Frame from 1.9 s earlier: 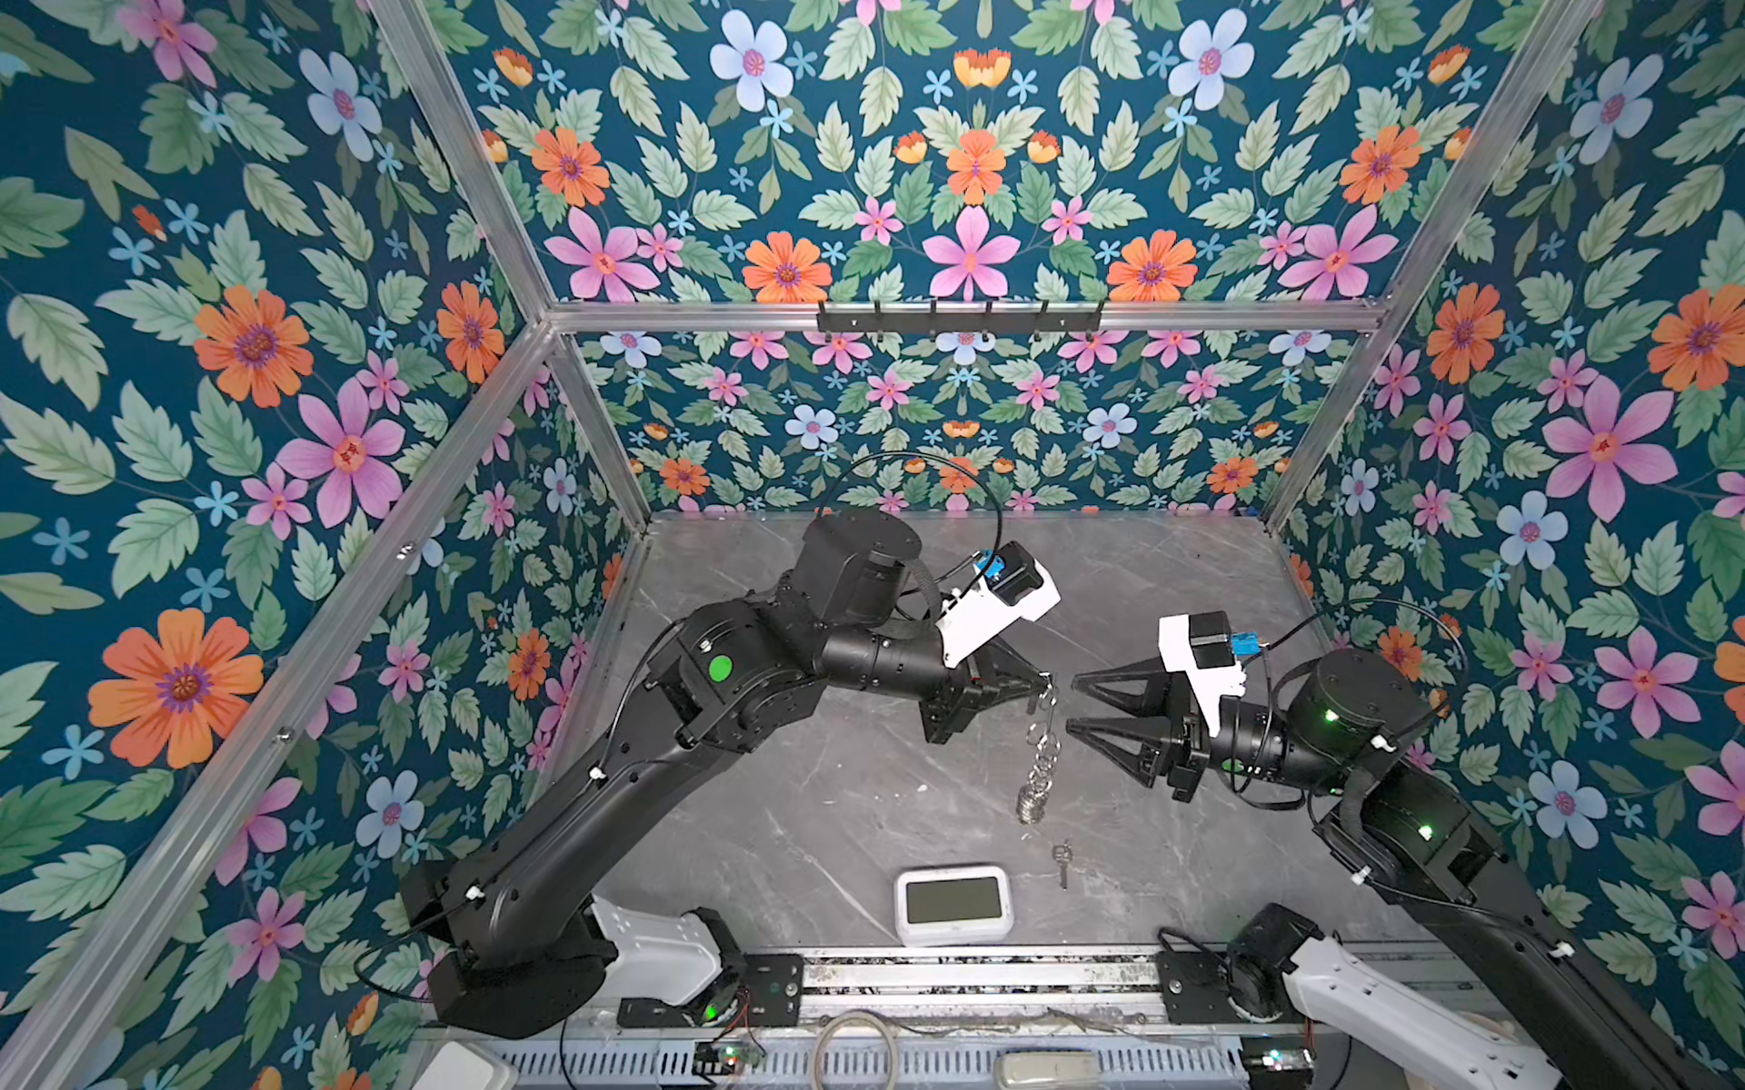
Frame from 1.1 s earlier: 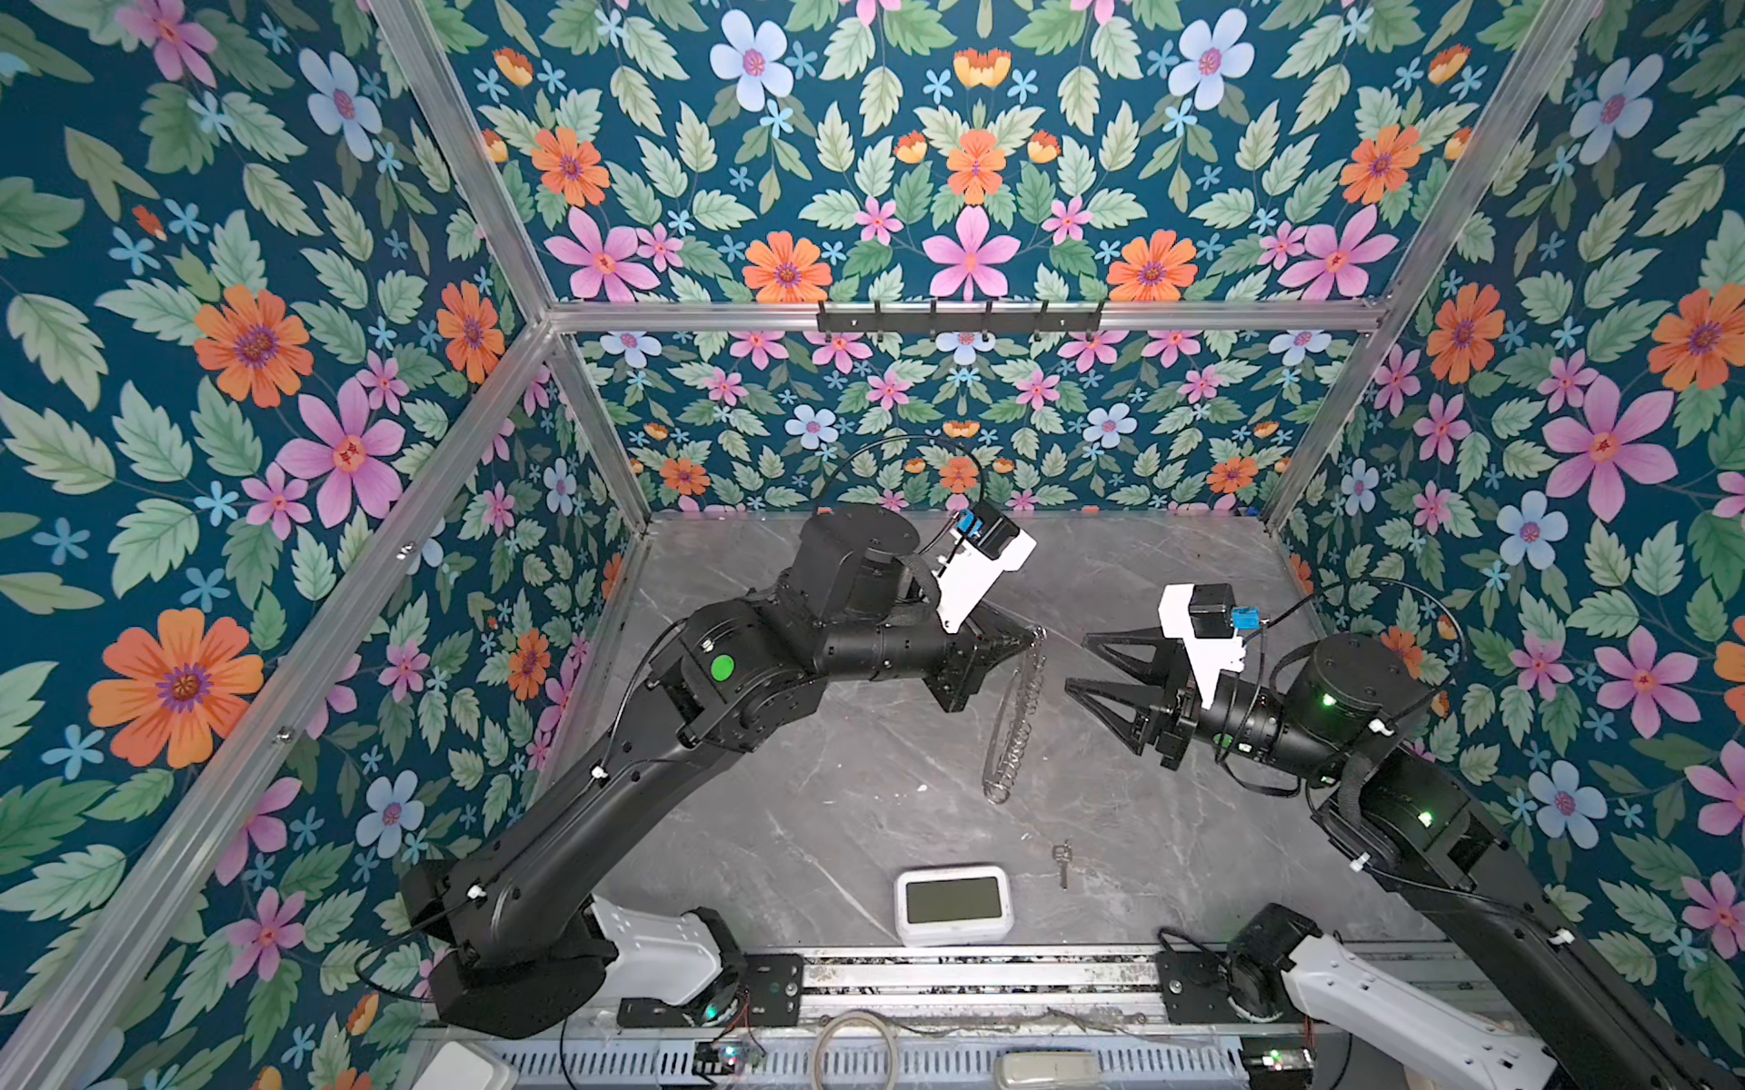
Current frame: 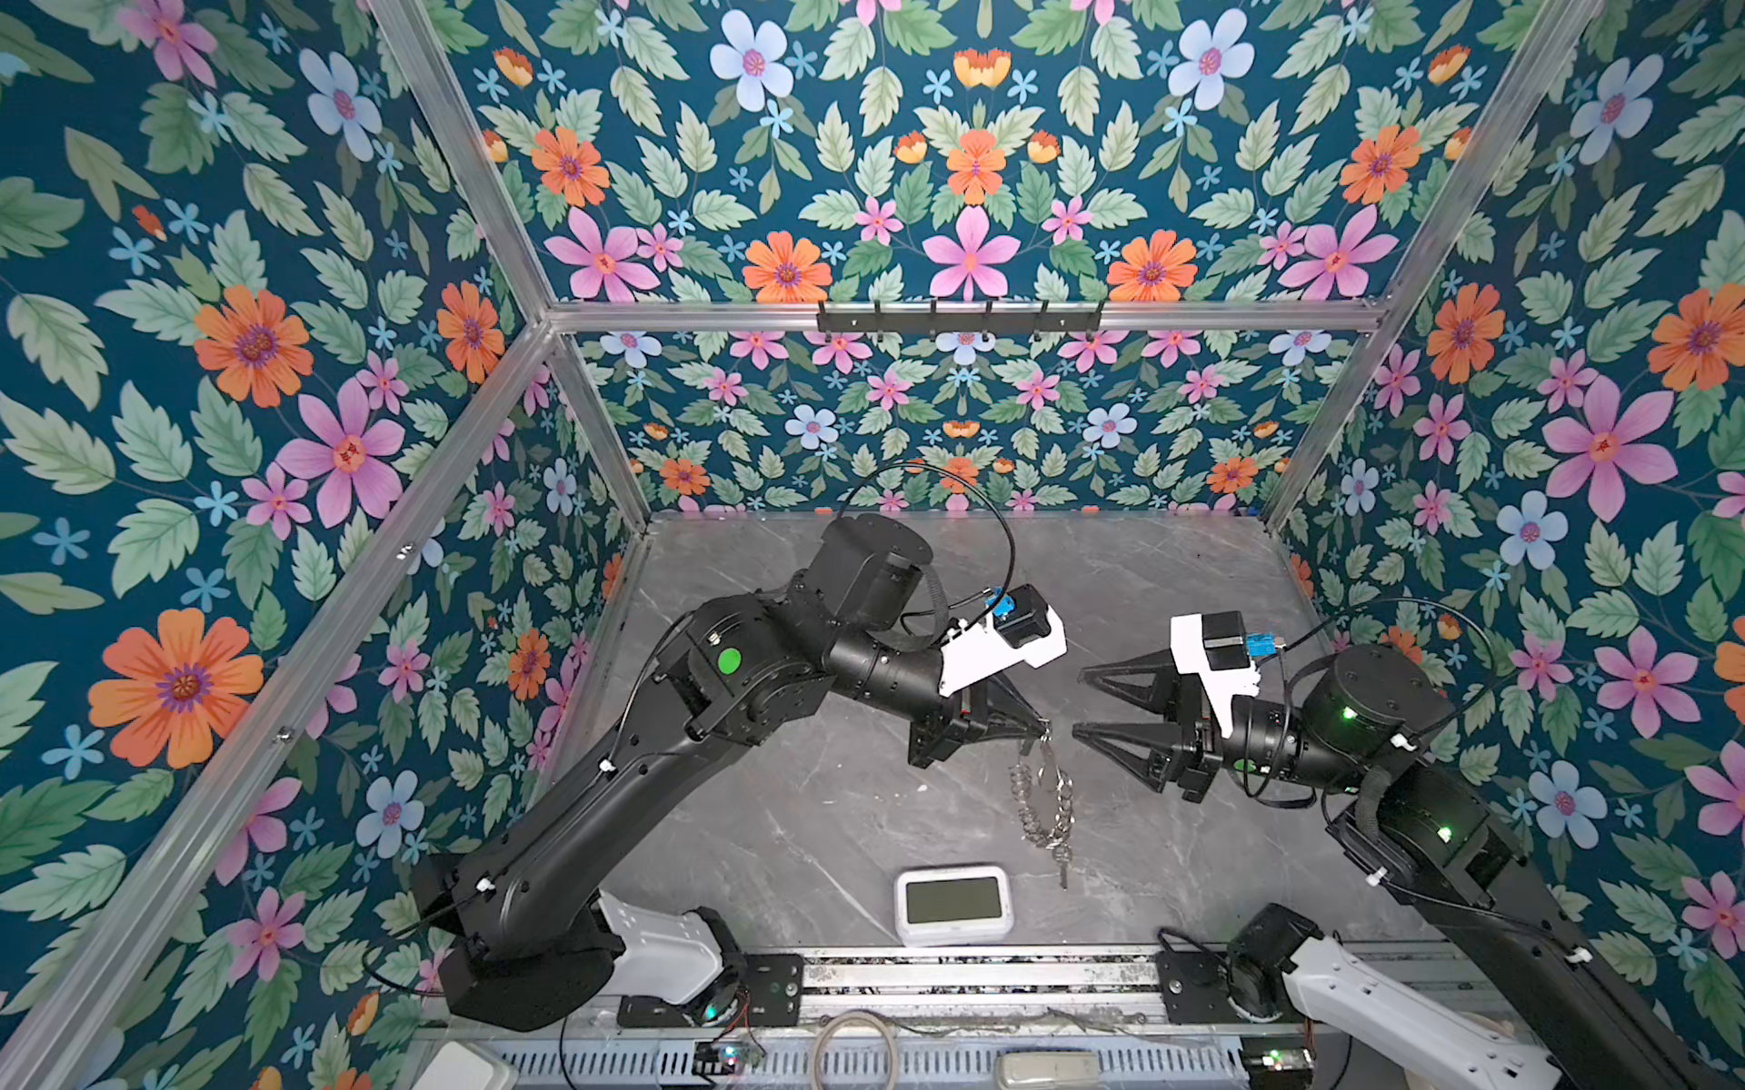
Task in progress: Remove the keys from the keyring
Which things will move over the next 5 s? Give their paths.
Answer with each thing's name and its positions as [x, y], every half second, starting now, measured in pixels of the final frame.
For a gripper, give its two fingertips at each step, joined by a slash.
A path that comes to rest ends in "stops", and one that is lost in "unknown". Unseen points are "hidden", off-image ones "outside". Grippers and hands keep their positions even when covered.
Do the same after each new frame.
large metal keyring plate with small rings: [1042, 793] [1040, 812] [1037, 813] [1033, 801] [1025, 768] [1020, 714] [1040, 703] [1014, 733] [1033, 744] [1028, 771] [1022, 762]
small silver key: [1042, 733] [1042, 752] [1039, 757] [1033, 752] [1033, 700] [1025, 668] [1028, 659] [1020, 668] [1031, 700] stops
robot's left gripper: [1045, 732]/[1045, 732] [1043, 756]/[1043, 756] [1041, 761]/[1041, 761] [1041, 750]/[1041, 750] [1038, 703]/[1038, 703] [1025, 673]/[1025, 673] [1028, 663]/[1028, 663] [1023, 671]/[1023, 671] [1032, 700]/[1032, 700] [1036, 718]/[1036, 718] [1040, 714]/[1040, 714]
robot's right gripper: [1075, 726]/[1081, 677] [1064, 771]/[1052, 715] [1055, 768]/[1041, 734] [1046, 752]/[1046, 750] [1051, 707]/[1051, 705] [1053, 656]/[1053, 655] [1062, 649]/[1062, 648] [1063, 637]/[1063, 636] [1053, 707]/[1052, 665] [1054, 725]/[1044, 678] [1041, 722]/[1033, 694]

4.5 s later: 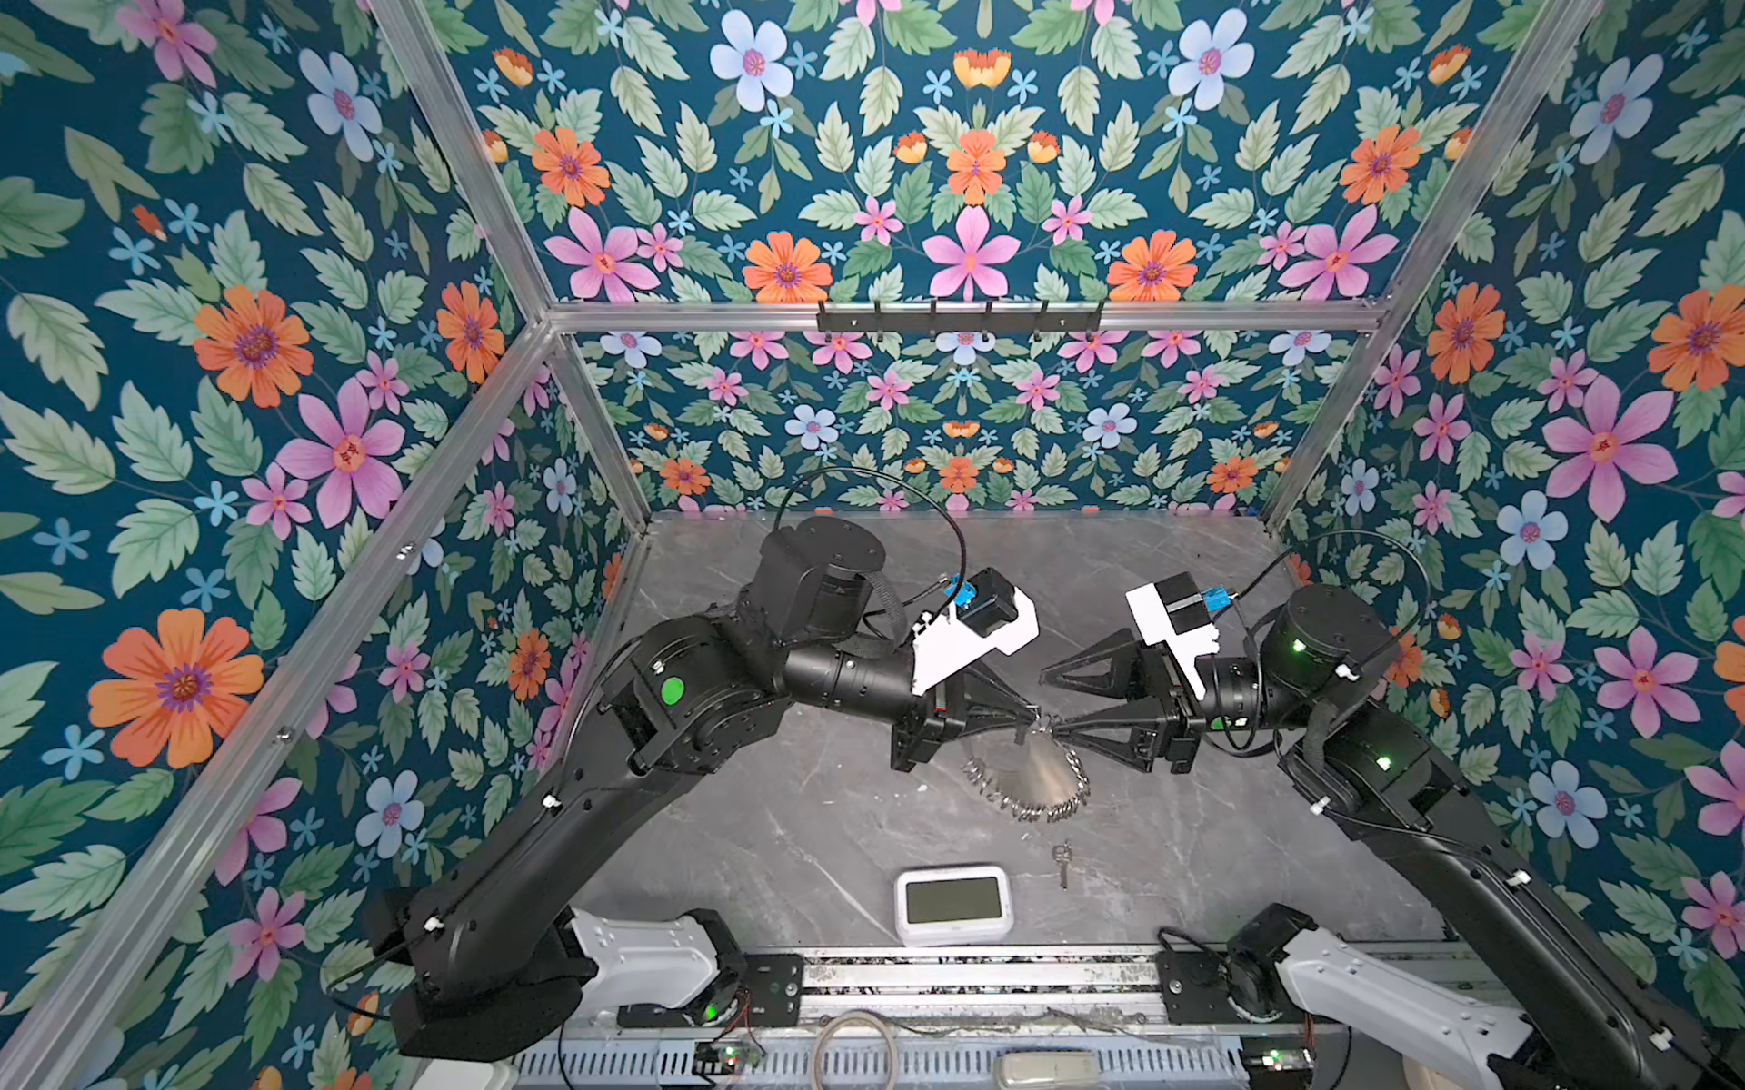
large metal keyring plate with small rings: [1028, 771] [1022, 762] [1016, 754] [1012, 745] [1013, 735] [1014, 725] [1022, 729] [1030, 734] stops
small silver key: [1033, 717] [1029, 708] [1026, 699] [1023, 691] [1024, 683] [1025, 676] hidden hidden hidden hidden [881, 722]
robot's left gripper: [1036, 718]/[1036, 718] [1040, 714]/[1040, 714] [1040, 712]/[1040, 712] [1021, 693]/[1021, 693] [1033, 683]/[1033, 683] [1023, 684]/[1023, 684] [986, 660]/[986, 660] [977, 686]/[977, 686] [898, 711]/[898, 711] [870, 719]/[894, 719] [800, 625]/[868, 621]
robot's right gripper: [1054, 725]/[1044, 678] [1041, 722]/[1033, 694] [1035, 706]/[1035, 705] [1045, 688]/[1045, 687] [1041, 661]/[1041, 660] [1050, 660]/[1050, 659] [1055, 658]/[1055, 657] [1043, 676]/[1043, 676] [1026, 710]/[1027, 710] [976, 696]/[1018, 687] [1044, 645]/[1105, 639]

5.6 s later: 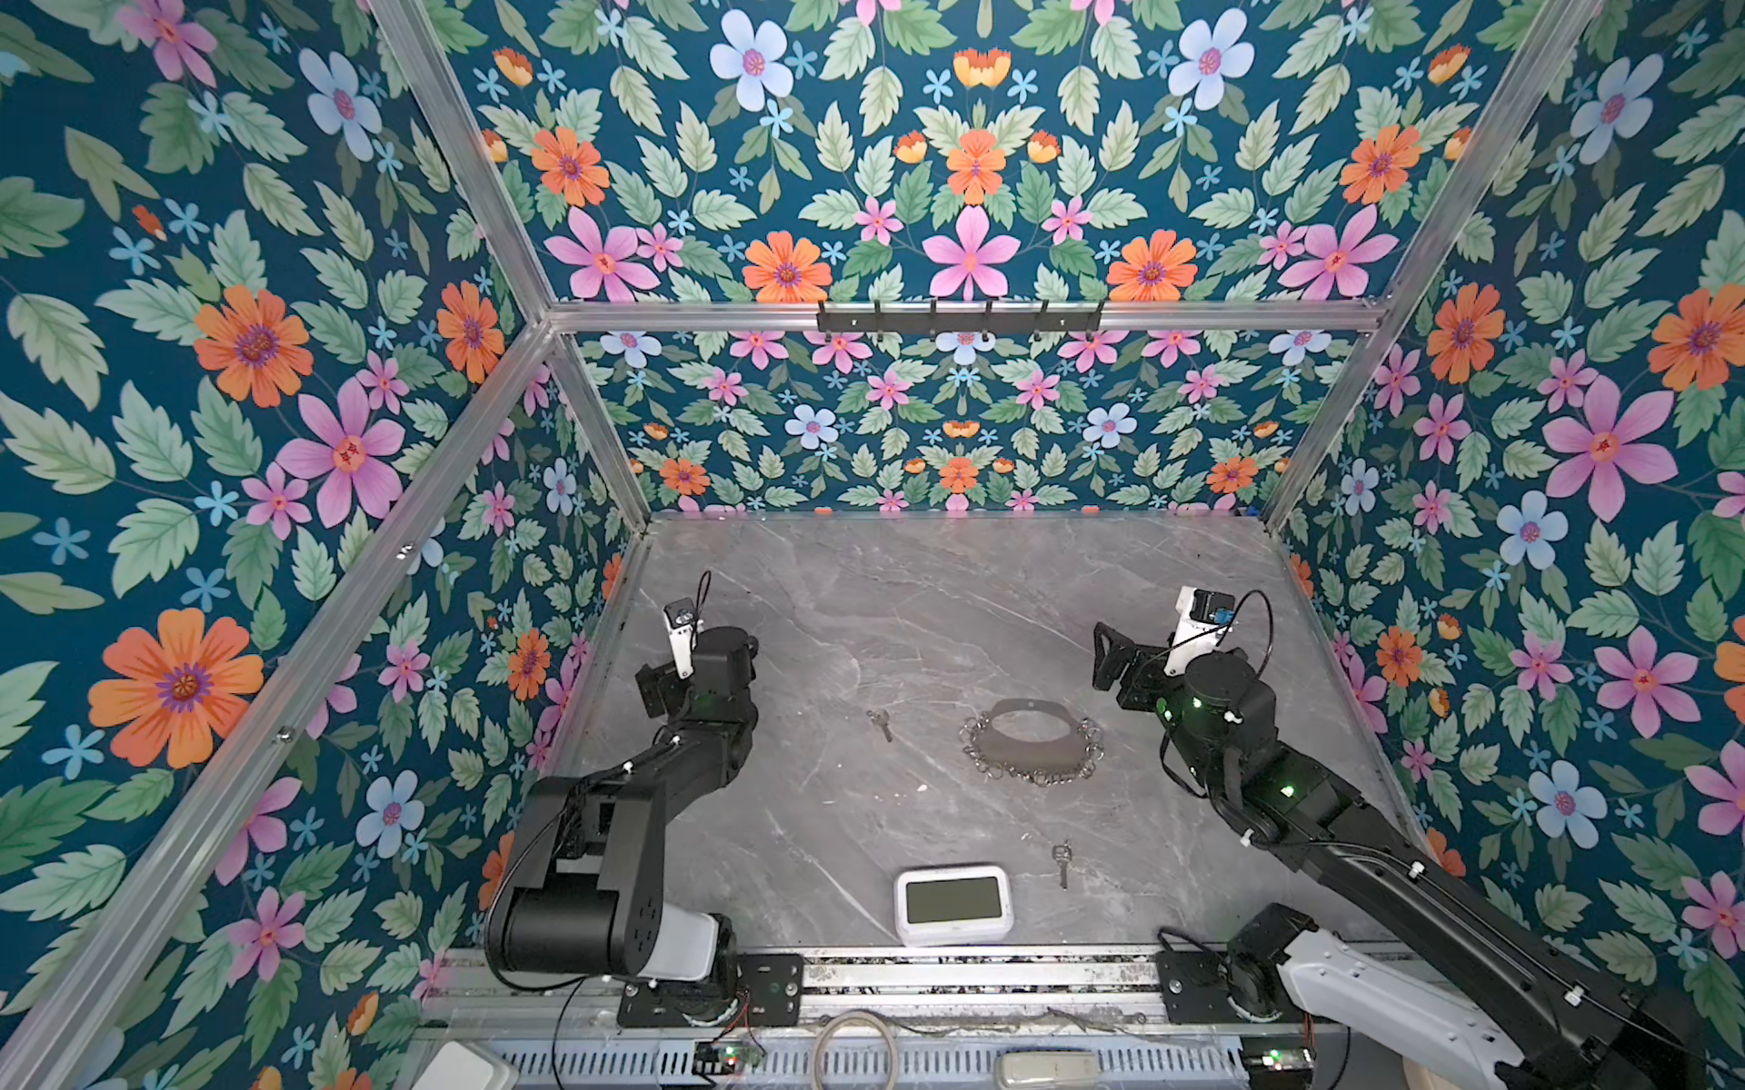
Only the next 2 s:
robot's right gripper: [1099, 630]/[1168, 639] [1124, 631]/[1192, 641] [1175, 632]/[1246, 646] [1187, 651]/[1255, 666] [1175, 666]/[1240, 678]

